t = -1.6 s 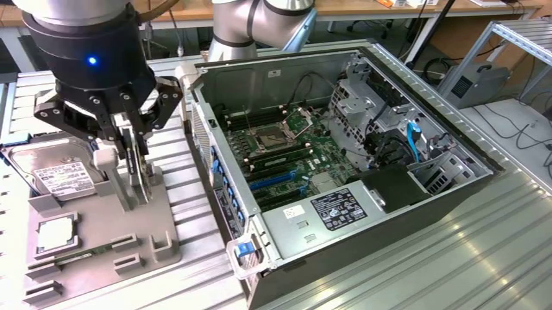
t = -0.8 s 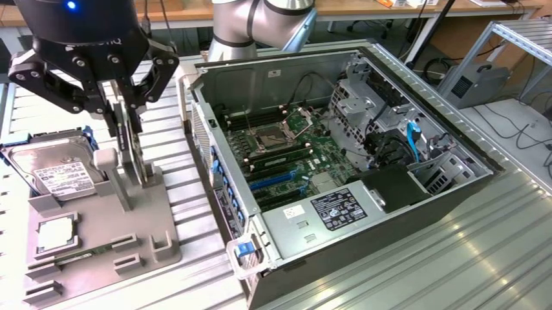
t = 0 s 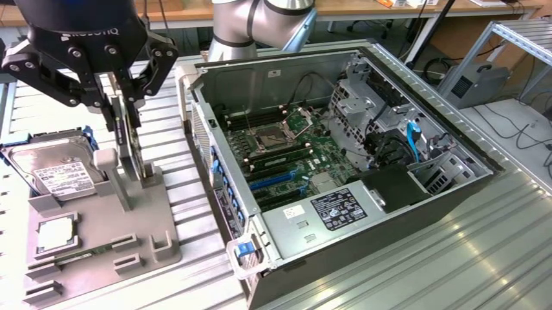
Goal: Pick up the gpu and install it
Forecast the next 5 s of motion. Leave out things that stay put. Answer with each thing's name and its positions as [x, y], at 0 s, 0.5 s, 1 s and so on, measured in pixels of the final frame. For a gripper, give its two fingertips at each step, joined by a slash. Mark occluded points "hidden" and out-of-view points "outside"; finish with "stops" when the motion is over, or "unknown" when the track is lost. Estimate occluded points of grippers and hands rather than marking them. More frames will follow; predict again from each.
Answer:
graphics card: [126, 134] [131, 132] [137, 129] [142, 127] [155, 124] [174, 120] [192, 117] [211, 113] [231, 111] [252, 108] [268, 106]
black two-finger gripper: [114, 130]/[135, 127] [119, 129]/[141, 125] [125, 127]/[146, 124] [131, 126]/[151, 123] [144, 124]/[164, 120] [163, 120]/[182, 116] [182, 116]/[200, 113] [201, 113]/[218, 109] [221, 109]/[237, 105] [242, 105]/[257, 101] [258, 103]/[273, 98]

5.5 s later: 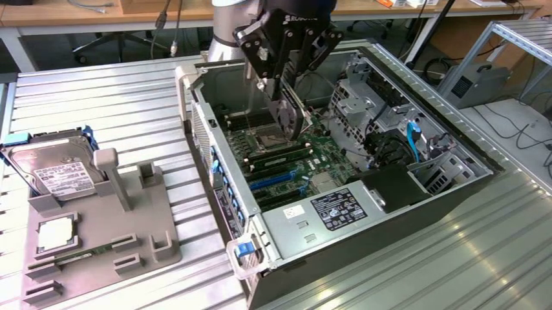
graphics card: [285, 102] [300, 99] [316, 95] [331, 91] [346, 88] [352, 86] [356, 85] stops
black two-finger gripper: [275, 99]/[290, 95] [292, 96]/[306, 91] [310, 93]/[323, 88] [326, 90]/[338, 85] [343, 87]/[354, 82] [349, 85]/[360, 80] [353, 84]/[364, 79] stops

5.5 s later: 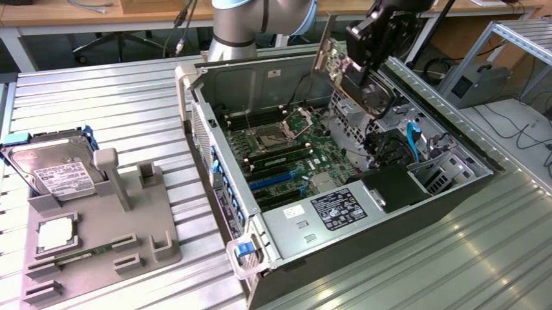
graphics card: [358, 84] [356, 83] [354, 82] [352, 80] [350, 80] [349, 80] [348, 81] stops

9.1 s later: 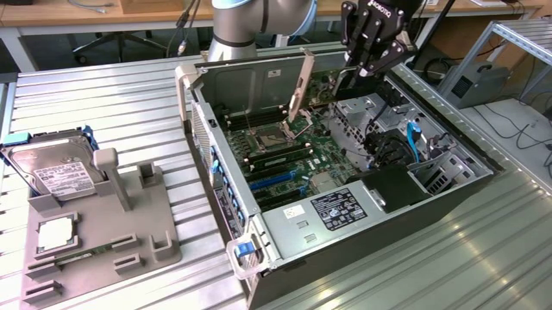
graphics card: [338, 84] [333, 85] [329, 86] [327, 88] [324, 90] [321, 94] [319, 97] [317, 99] [315, 102] [313, 105] [311, 108]
black two-finger gripper: [357, 83]/[350, 77] [352, 83]/[346, 77] [348, 84]/[342, 78] [346, 85]/[340, 79] [343, 88]/[337, 82] [340, 91]/[334, 85] [337, 95]/[331, 89] [335, 98]/[329, 92] [332, 100]/[326, 94] [330, 103]/[324, 97] [328, 106]/[322, 100]

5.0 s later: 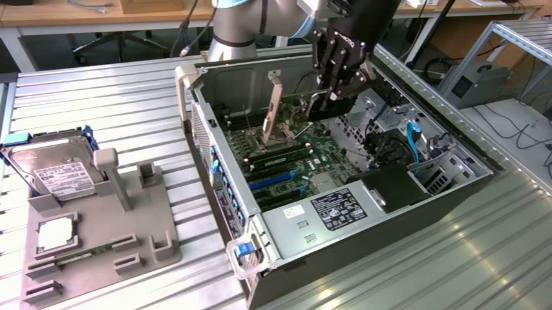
graphics card: [311, 108] [309, 111] [306, 115] [304, 118] [303, 120] [301, 123] [301, 124] [300, 125] [299, 126] [297, 129] [294, 134]
black two-finger gripper: [328, 106]/[322, 100] [325, 110]/[319, 104] [323, 113]/[317, 107] [320, 117]/[314, 111] [319, 120]/[312, 114] [317, 122]/[311, 116] [316, 123]/[310, 117] [315, 124]/[309, 118] [314, 125]/[308, 119] [312, 129]/[306, 123] [309, 134]/[303, 128]

